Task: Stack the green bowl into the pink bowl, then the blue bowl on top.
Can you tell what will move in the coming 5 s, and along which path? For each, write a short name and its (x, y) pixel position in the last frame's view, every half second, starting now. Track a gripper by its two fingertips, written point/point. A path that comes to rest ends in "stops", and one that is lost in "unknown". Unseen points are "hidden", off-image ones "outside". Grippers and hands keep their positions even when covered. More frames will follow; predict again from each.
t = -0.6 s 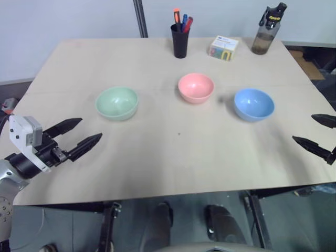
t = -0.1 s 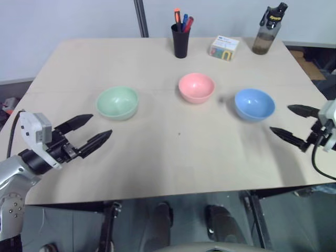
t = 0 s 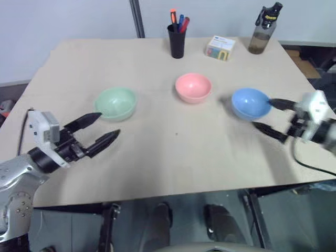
pink bowl: (193, 88) (192, 85) (191, 82) (176, 106) (171, 121) stops
green bowl: (115, 104) (112, 105) (108, 106) (108, 106) (111, 105) (112, 104) (134, 101) (168, 100) (174, 118) (171, 118) (171, 118)
blue bowl: (251, 104) (249, 103) (247, 102) (246, 102) (249, 103) (249, 103) (249, 103) (249, 103) (249, 103) (227, 98) (200, 91)
left gripper: (102, 113)/(121, 130) (103, 118)/(123, 135) (103, 122)/(126, 140) (104, 120)/(127, 136) (105, 114)/(125, 125) (111, 108)/(126, 116) (137, 108)/(147, 116) (167, 111)/(173, 119) (164, 103)/(172, 118) (151, 111)/(164, 132) (139, 115)/(156, 138)
right gripper: (268, 101)/(251, 122) (232, 98)/(221, 113) (196, 94)/(190, 104) (175, 116)/(174, 127) (170, 118)/(169, 141) (184, 104)/(178, 134) (208, 104)/(199, 132) (233, 107)/(221, 132) (247, 99)/(232, 118) (224, 101)/(211, 115) (199, 104)/(188, 112)

